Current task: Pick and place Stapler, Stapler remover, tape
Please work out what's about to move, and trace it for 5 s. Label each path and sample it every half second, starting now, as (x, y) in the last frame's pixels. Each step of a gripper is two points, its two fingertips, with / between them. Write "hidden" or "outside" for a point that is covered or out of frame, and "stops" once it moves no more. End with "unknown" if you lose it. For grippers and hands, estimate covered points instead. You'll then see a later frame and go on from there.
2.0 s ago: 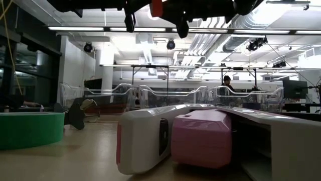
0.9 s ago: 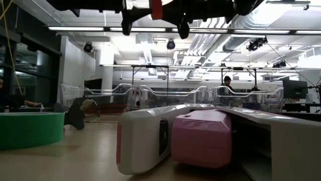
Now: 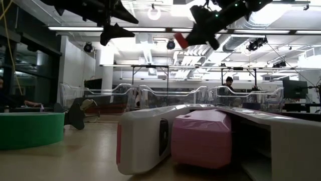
red tape roll: (181, 41) (203, 46) (229, 59) (234, 81) (231, 95) (232, 103) (233, 104) stops
robot's left gripper: (135, 34)/(139, 22) (135, 34)/(139, 22) (135, 34)/(139, 23) (135, 34)/(139, 22) (135, 34)/(139, 22) (134, 36)/(138, 24) (134, 36)/(138, 24) (134, 36)/(138, 24) (134, 36)/(138, 24) (133, 38)/(137, 27) (124, 49)/(127, 37)
robot's right gripper: (182, 44)/(182, 45) (206, 50)/(207, 50) (237, 57)/(238, 57) (241, 80)/(242, 80) (234, 96)/(235, 96) (236, 104)/(237, 104) (238, 104)/(239, 104) (238, 104)/(240, 104) (237, 102)/(240, 102) (233, 88)/(240, 87) (227, 66)/(234, 67)

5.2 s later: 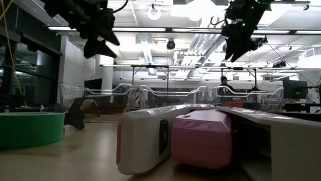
robot's left gripper: (116, 56)/(120, 45) (100, 71)/(102, 60) (76, 87)/(76, 73) (55, 98)/(60, 83) (70, 92)/(76, 72) (56, 100)/(63, 77) (39, 116)/(46, 100) (38, 131)/(47, 121) (55, 127)/(67, 115) (63, 134)/(76, 131) (56, 138)/(78, 133)
robot's right gripper: (226, 61)/(232, 63) (224, 58)/(229, 61) stops

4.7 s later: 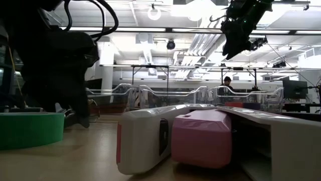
black staple remover: (72, 116) (72, 116) (67, 116) (62, 116) (68, 112) (101, 97) (133, 82) (157, 72) (161, 69) (162, 67) (155, 70)
robot's left gripper: (64, 135)/(80, 132) (53, 139)/(72, 135) (56, 132)/(63, 131) (59, 131)/(65, 130) (79, 123)/(87, 123) (124, 101)/(132, 98) (146, 85)/(153, 82) (161, 77)/(166, 74) (163, 72)/(168, 68) (163, 68)/(167, 65) (156, 72)/(160, 69)

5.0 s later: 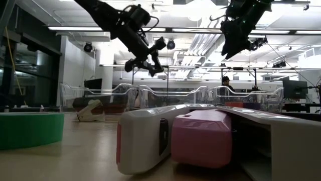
black staple remover: (155, 70) (156, 86) (156, 87) (156, 87) (156, 87) (156, 100) (156, 103) stops
robot's left gripper: (156, 72)/(160, 69) (156, 86)/(161, 84) (155, 87)/(160, 85) (155, 87)/(160, 85) (155, 87)/(160, 85) (155, 88)/(161, 85) (155, 80)/(161, 76) (143, 73)/(149, 70) (131, 72)/(138, 70) (122, 77)/(129, 75) (103, 79)/(111, 77)

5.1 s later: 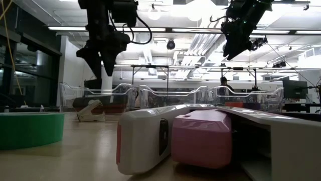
white staple remover: (91, 111) (91, 111) (91, 111) (91, 111) (91, 111) (91, 111) (95, 110) (101, 109) (122, 85) (146, 69) (148, 70)
robot's left gripper: (99, 79)/(109, 77) (80, 88)/(94, 85) (73, 102)/(83, 102) (75, 115)/(87, 117) (85, 113)/(97, 113) (86, 114)/(94, 114) (99, 110)/(101, 109) (102, 108)/(104, 108) (124, 84)/(126, 83) (146, 70)/(148, 69) (146, 72)/(148, 71)

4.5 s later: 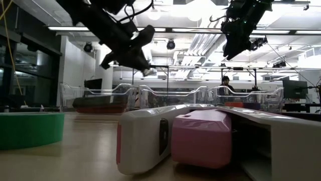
white staple remover: (146, 69) (148, 70) (149, 70) (161, 82) (166, 96) (163, 102) stops
clear plastic bin: (173, 100) (173, 100) (173, 100) (173, 100) (171, 100) (166, 99) stops
robot's left gripper: (146, 70)/(148, 69) (146, 72)/(148, 71) (148, 71)/(150, 70) (162, 82)/(164, 81) (167, 93)/(169, 93) (161, 98)/(164, 97) (164, 98)/(170, 95) (160, 87)/(167, 84) (145, 80)/(152, 79) (118, 76)/(126, 78) (95, 68)/(105, 71)

